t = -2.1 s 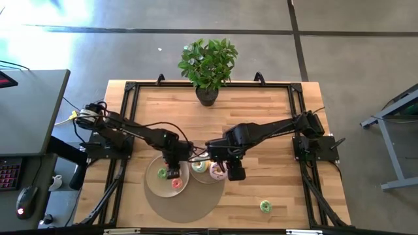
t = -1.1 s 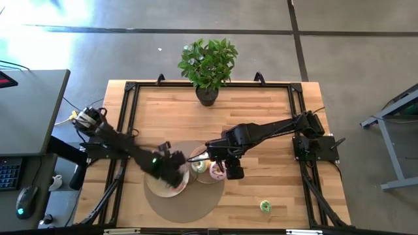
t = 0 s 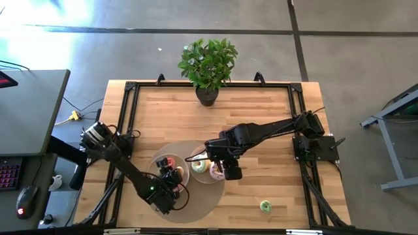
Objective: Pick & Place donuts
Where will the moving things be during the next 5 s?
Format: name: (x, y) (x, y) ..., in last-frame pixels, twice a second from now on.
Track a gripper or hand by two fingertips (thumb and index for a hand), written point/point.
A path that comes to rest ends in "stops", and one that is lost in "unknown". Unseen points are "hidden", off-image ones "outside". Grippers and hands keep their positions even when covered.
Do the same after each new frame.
small yellow donut: (179, 171) (178, 172) (178, 173) (176, 171) (177, 166) (180, 160) (180, 160) (180, 161) (180, 161) (180, 160) (187, 163)
robot's left gripper: (178, 169)/(180, 174) (177, 175)/(178, 179) (177, 175)/(177, 177) (177, 173)/(177, 174) (179, 168)/(179, 171) (182, 163)/(182, 163) (175, 168)/(175, 168) (180, 165)/(181, 170) (181, 162)/(182, 167) (179, 161)/(180, 165) (187, 166)/(187, 166)
robot's right gripper: (226, 165)/(225, 159) (226, 164)/(225, 158) (225, 164)/(224, 158) (225, 164)/(224, 158) (224, 165)/(223, 159) (224, 165)/(223, 159) (223, 166)/(222, 159) (220, 166)/(219, 160) (230, 170)/(228, 164) (249, 180)/(248, 174) (240, 171)/(239, 164)

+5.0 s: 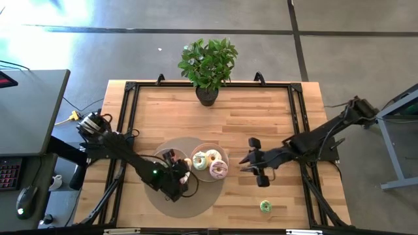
small yellow donut: (187, 163) (191, 168) (194, 174) (196, 174) (196, 174) (197, 172) (199, 167) (200, 162) (202, 157) stops
robot's left gripper: (187, 166)/(187, 166) (186, 179)/(186, 179) (195, 179)/(195, 179) (195, 179)/(195, 179) (195, 179)/(195, 179) (195, 176)/(195, 177) (196, 169)/(197, 176) (195, 165)/(196, 171) (198, 160)/(198, 164) stops
robot's right gripper: (240, 171)/(239, 164) (241, 167)/(239, 160) (212, 169)/(210, 162) (203, 177)/(199, 171) (201, 175)/(197, 169) (201, 176)/(199, 174) (201, 171)/(200, 170) (201, 154)/(201, 153) stops

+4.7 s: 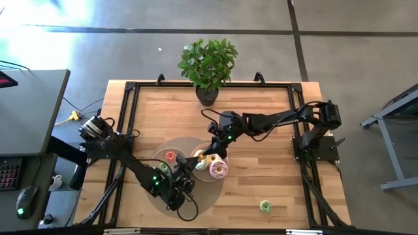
small yellow donut: (202, 156) (202, 155) (202, 157) (202, 157) (202, 157) (201, 159) (189, 166) (176, 170) hidden hidden hidden
robot's left gripper: (199, 157)/(199, 161) (200, 161)/(199, 164) (202, 156)/(202, 159) (203, 158)/(203, 158) (203, 158)/(203, 158) (203, 158)/(203, 158) (189, 170)/(189, 170) (178, 168)/(178, 169) (182, 163)/(182, 167) (191, 161)/(192, 165) (196, 157)/(197, 161)
robot's right gripper: (204, 155)/(204, 155) (204, 154)/(204, 153) (204, 155)/(204, 155) (203, 155)/(203, 154) (203, 155)/(203, 154) (203, 155)/(203, 153) (207, 157)/(207, 154) (207, 157)/(207, 154) (209, 162)/(209, 158) (244, 180)/(244, 174) (267, 203)/(267, 196)

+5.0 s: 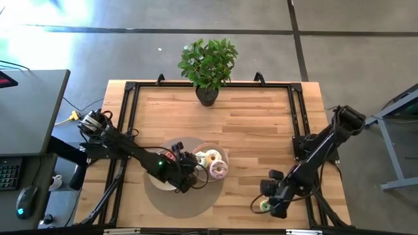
small green donut: (266, 206) (266, 206) (266, 205) (266, 205) (266, 205) (254, 203) (211, 157) (182, 165) (181, 157) stops
robot's left gripper: (196, 157)/(197, 161) (199, 150)/(200, 154) (199, 151)/(201, 155) (198, 151)/(200, 155) (197, 151)/(199, 155) (189, 149)/(191, 153) (167, 147)/(169, 152) (163, 163)/(163, 163) (170, 165)/(170, 165) (178, 156)/(178, 156) (179, 157)/(179, 157)
robot's right gripper: (267, 203)/(267, 196) (267, 206)/(267, 200) (266, 208)/(266, 202) (266, 205)/(266, 201) (266, 205)/(265, 199) (260, 202)/(260, 202) (210, 165)/(210, 165) (184, 165)/(184, 164) (180, 154)/(180, 154) (182, 153)/(182, 152) (179, 156)/(179, 154)

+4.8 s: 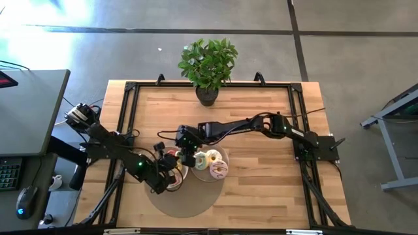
robot's left gripper: (179, 158)/(179, 158) (178, 157)/(178, 157) (171, 144)/(171, 144) (150, 125)/(150, 125) (154, 131)/(154, 131) (162, 135)/(162, 135) (164, 125)/(164, 125) stops
robot's right gripper: (181, 155)/(181, 154) (179, 157)/(179, 153) (189, 146)/(189, 142) (221, 125)/(221, 122) (249, 124)/(249, 124) (263, 133)/(263, 132) (264, 134)/(264, 134) (262, 137)/(262, 137) (259, 127)/(259, 127) stops

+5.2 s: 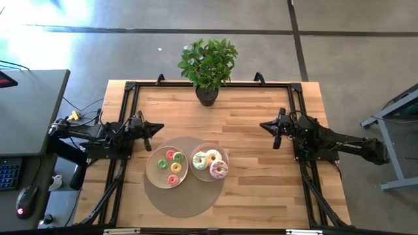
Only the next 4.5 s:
human hand: outside outside outside outside (7, 211)/(25, 200) (12, 209)/(25, 196) (14, 208)/(25, 195) (14, 208)/(25, 195) (13, 209)/(18, 195) (13, 209)/(20, 196)

